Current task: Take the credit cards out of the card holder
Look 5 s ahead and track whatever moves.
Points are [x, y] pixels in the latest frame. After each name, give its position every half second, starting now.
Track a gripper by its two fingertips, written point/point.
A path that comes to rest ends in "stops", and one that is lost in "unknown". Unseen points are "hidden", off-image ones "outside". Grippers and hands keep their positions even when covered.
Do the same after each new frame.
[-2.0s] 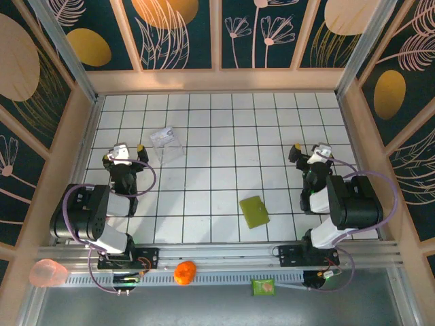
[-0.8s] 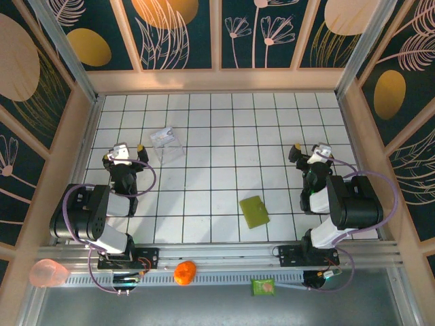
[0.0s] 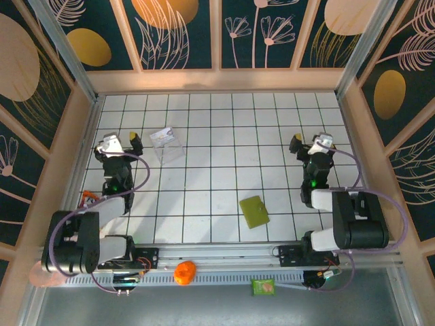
clear plastic card stand: [167, 146] [167, 146] [167, 146] [167, 146] [167, 146] [169, 146] [190, 153] [217, 162] stops
robot's left gripper: [105, 141]/[130, 134] [105, 147]/[120, 129] [139, 143]/[148, 137] [152, 150]/[158, 146] [154, 156]/[159, 153] [157, 153]/[158, 153] [175, 159]/[175, 158] [202, 166]/[203, 166] [202, 164]/[206, 164] [196, 156]/[210, 154] [187, 165]/[204, 163]
robot's right gripper: [300, 135]/[324, 142] [302, 126]/[322, 137] [304, 135]/[317, 148] [293, 138]/[306, 149] [293, 140]/[306, 151] [292, 141]/[305, 153] [287, 143]/[301, 153] [285, 146]/[299, 156] [280, 147]/[295, 157] [258, 167]/[274, 173] [245, 202]/[261, 206]

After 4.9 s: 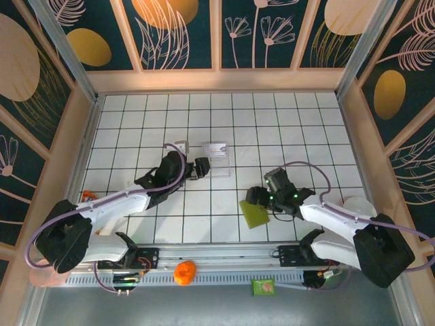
green card holder: [254, 212] [244, 218] [244, 218] [239, 213] [224, 176] [213, 165] [209, 161] [206, 160] [207, 162] [209, 162] [210, 162]
robot's left gripper: [188, 162]/[206, 160] [187, 168]/[204, 167] [190, 171]/[206, 171] [197, 176]/[212, 178] [205, 175]/[215, 179] [208, 172]/[212, 175] [207, 169]/[208, 169] [205, 167]/[205, 168] [202, 169]/[202, 169] [205, 172]/[205, 172] [207, 170]/[207, 170]
robot's right gripper: [249, 198]/[265, 202] [240, 204]/[255, 207] [244, 208]/[254, 209] [242, 205]/[245, 204] [230, 165]/[232, 164] [221, 155]/[221, 155] [217, 154]/[226, 154] [211, 156]/[221, 155] [218, 155]/[219, 155] [229, 157]/[237, 157] [219, 166]/[229, 163]

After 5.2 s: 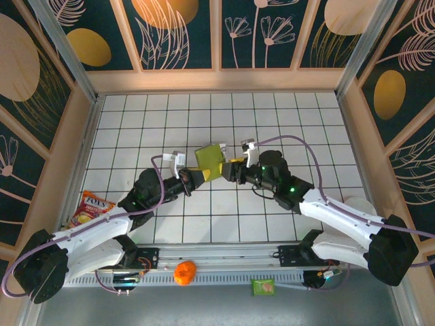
green card holder: [211, 162] [212, 162] [215, 172] [227, 195] [216, 202] [210, 202] [209, 202] [215, 202] [220, 202] stops
robot's left gripper: [207, 170]/[207, 171] [208, 171]/[208, 171] [208, 174]/[211, 174] [206, 193]/[212, 192] [195, 189]/[206, 187] [189, 189]/[202, 188] [190, 187]/[202, 187] [197, 192]/[204, 192] [219, 196]/[220, 196] [230, 202]/[230, 202] [231, 201]/[231, 201]
robot's right gripper: [221, 165]/[229, 162] [225, 158]/[230, 157] [229, 165]/[229, 165] [241, 195]/[241, 195] [224, 195]/[225, 195] [222, 195]/[222, 195] [221, 193]/[221, 192] [249, 206]/[249, 206] [248, 205]/[252, 206] [243, 198]/[246, 198] [235, 202]/[235, 202]

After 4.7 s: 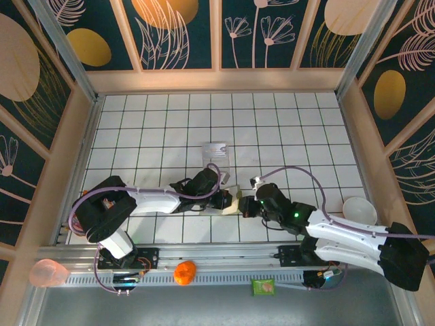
robot's left gripper: [231, 201]/[231, 201] [230, 201]/[230, 201] [200, 192]/[210, 191] [199, 195]/[212, 194] [207, 197]/[215, 195] [211, 194]/[216, 193] [212, 194]/[214, 193] [211, 194]/[213, 194] [211, 193]/[211, 193] [208, 193]/[208, 193] [207, 193]/[207, 193]
robot's right gripper: [239, 202]/[239, 202] [236, 203]/[237, 203] [242, 207]/[243, 207] [243, 207]/[243, 207] [243, 207]/[243, 207] [241, 206]/[241, 206] [240, 205]/[240, 205] [240, 205]/[240, 205] [233, 202]/[242, 202] [220, 191]/[236, 188] [210, 200]/[225, 196]

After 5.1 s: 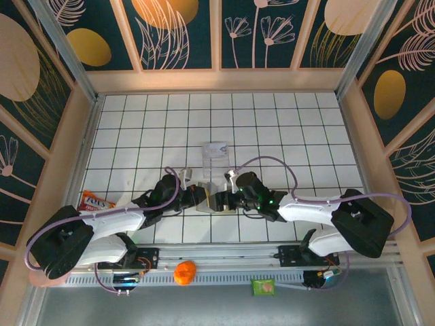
robot's left gripper: [207, 193]/[207, 193] [207, 193]/[207, 193] [207, 193]/[207, 193] [207, 193]/[207, 193] [206, 193]/[206, 193] [203, 195]/[203, 195] [188, 197]/[197, 193] [198, 195]/[204, 194] [199, 197]/[204, 196] [199, 196]/[205, 196] [202, 200]/[202, 200]
robot's right gripper: [209, 200]/[224, 196] [211, 201]/[226, 197] [214, 201]/[229, 197] [209, 205]/[224, 199] [208, 204]/[222, 199] [221, 205]/[236, 202] [235, 199]/[245, 199] [224, 196]/[225, 196] [221, 184]/[223, 184] [218, 205]/[219, 205] [221, 206]/[222, 206]

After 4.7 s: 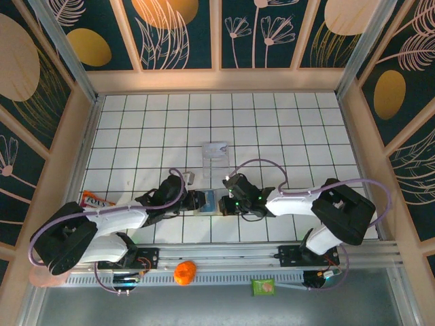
robot's right gripper: [221, 206]/[221, 206] [220, 204]/[223, 204] [212, 197]/[215, 197] [214, 200]/[217, 200] [214, 200]/[217, 200] [214, 200]/[216, 200] [214, 200]/[215, 201] [219, 200]/[219, 200] [220, 197]/[223, 197] [213, 196]/[219, 196] [215, 198]/[220, 198]

